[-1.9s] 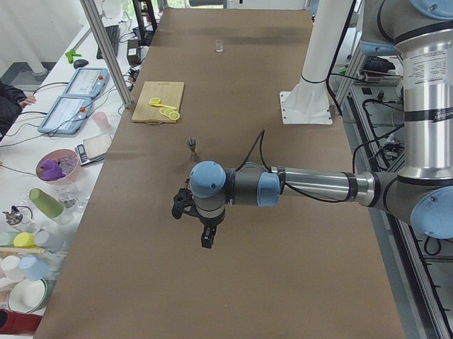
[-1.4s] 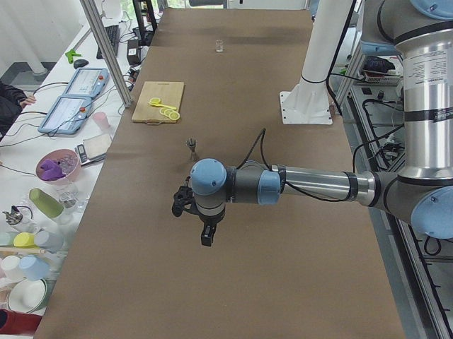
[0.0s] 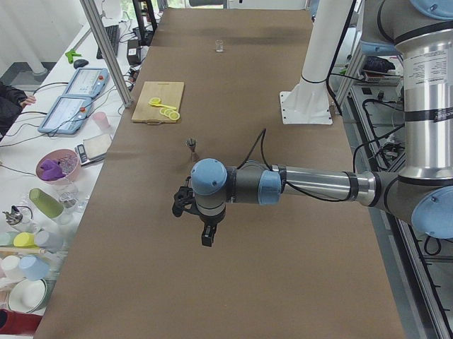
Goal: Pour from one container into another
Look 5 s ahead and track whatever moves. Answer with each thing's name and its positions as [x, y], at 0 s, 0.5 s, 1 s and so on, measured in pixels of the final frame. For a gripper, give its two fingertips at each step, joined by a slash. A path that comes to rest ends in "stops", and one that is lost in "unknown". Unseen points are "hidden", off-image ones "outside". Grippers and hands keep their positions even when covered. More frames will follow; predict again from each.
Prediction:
robot's left gripper: [210, 240]/[217, 215] [208, 237]/[215, 213] [203, 234]/[211, 210] [198, 226]/[205, 202] [184, 210]/[191, 186] [173, 182]/[178, 159] [174, 155]/[177, 135] [180, 137]/[181, 120] [192, 129]/[191, 113] [200, 132]/[197, 118] [199, 139]/[196, 124]

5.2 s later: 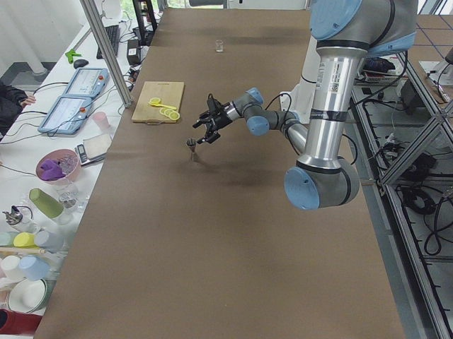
robot's left gripper: [198, 142]/[194, 128] [199, 148]/[194, 134] [198, 151]/[194, 137] [195, 152]/[192, 139] [195, 154]/[191, 141] [195, 156]/[191, 143] [195, 156]/[191, 143] [195, 157]/[191, 144] [194, 157]/[191, 145] stops

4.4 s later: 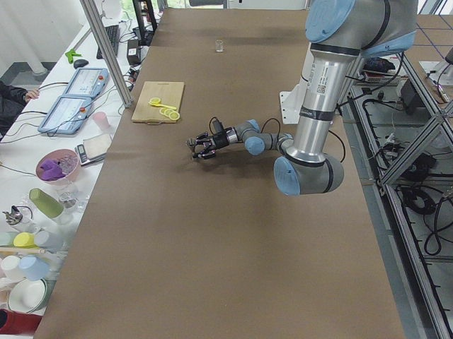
steel double jigger: [193, 150] [193, 150] [193, 150] [193, 147] [194, 141] [196, 134] [199, 128] [203, 121] [207, 113] [212, 105] [213, 95]
robot's left gripper: [193, 157]/[190, 147] [192, 157]/[189, 148] [190, 155]/[188, 151] [189, 154]/[188, 151] [190, 150]/[189, 147] [192, 140]/[191, 137] [197, 135]/[197, 132] [200, 125]/[200, 123] [203, 120]/[203, 117] [209, 108]/[211, 106] [210, 94]/[213, 93]
robot's right gripper: [241, 5]/outside [241, 5]/outside [241, 5]/outside [241, 5]/outside [241, 5]/outside [241, 5]/outside [241, 4]/outside [240, 5]/[236, 2] [241, 18]/[233, 15] [237, 28]/[227, 25] [233, 35]/[224, 32]

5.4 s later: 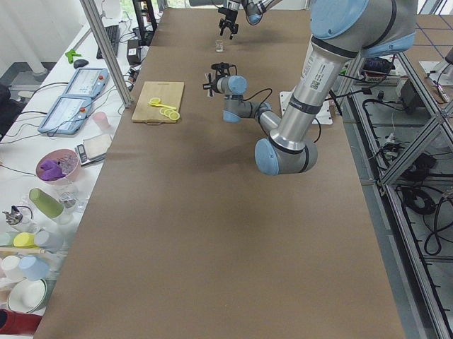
robot's left gripper: [207, 86]/[211, 86] [208, 81]/[211, 81] [209, 76]/[213, 76] [210, 70]/[214, 70] [211, 67]/[215, 67] [213, 67]/[217, 67] [214, 67]/[218, 67] [216, 67]/[220, 67] [221, 68]/[224, 68] stops
robot's right gripper: [231, 42]/[223, 38] [231, 48]/[222, 44] [227, 51]/[218, 47] [225, 52]/[217, 49] [225, 52]/[218, 49] [223, 52]/[219, 50] [222, 50]/[217, 48] [219, 50]/[213, 48] [216, 49]/[209, 47] [224, 50]/[217, 48] [233, 52]/[226, 51]

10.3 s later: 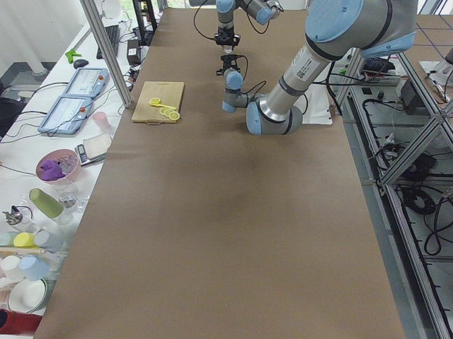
small clear glass cup: [228, 49] [227, 49] [226, 49] [225, 49] [224, 49] [224, 48] [223, 47] [223, 46] [222, 39] [221, 33] [220, 30]
robot's left gripper: [225, 70]/[229, 69] [226, 69]/[229, 69] [226, 69]/[229, 69] [226, 69]/[229, 69] [226, 69]/[229, 69] [226, 69]/[229, 69] [226, 69]/[229, 68] [227, 66]/[230, 66] [228, 67]/[231, 67] [226, 72]/[229, 72] [226, 80]/[230, 79]
robot's right gripper: [234, 51]/[226, 51] [233, 51]/[226, 50] [232, 51]/[224, 51] [231, 51]/[223, 51] [231, 51]/[223, 51] [230, 50]/[222, 50] [230, 50]/[222, 50] [229, 50]/[221, 49] [228, 44]/[220, 43] [226, 38]/[219, 37] [226, 35]/[219, 33]

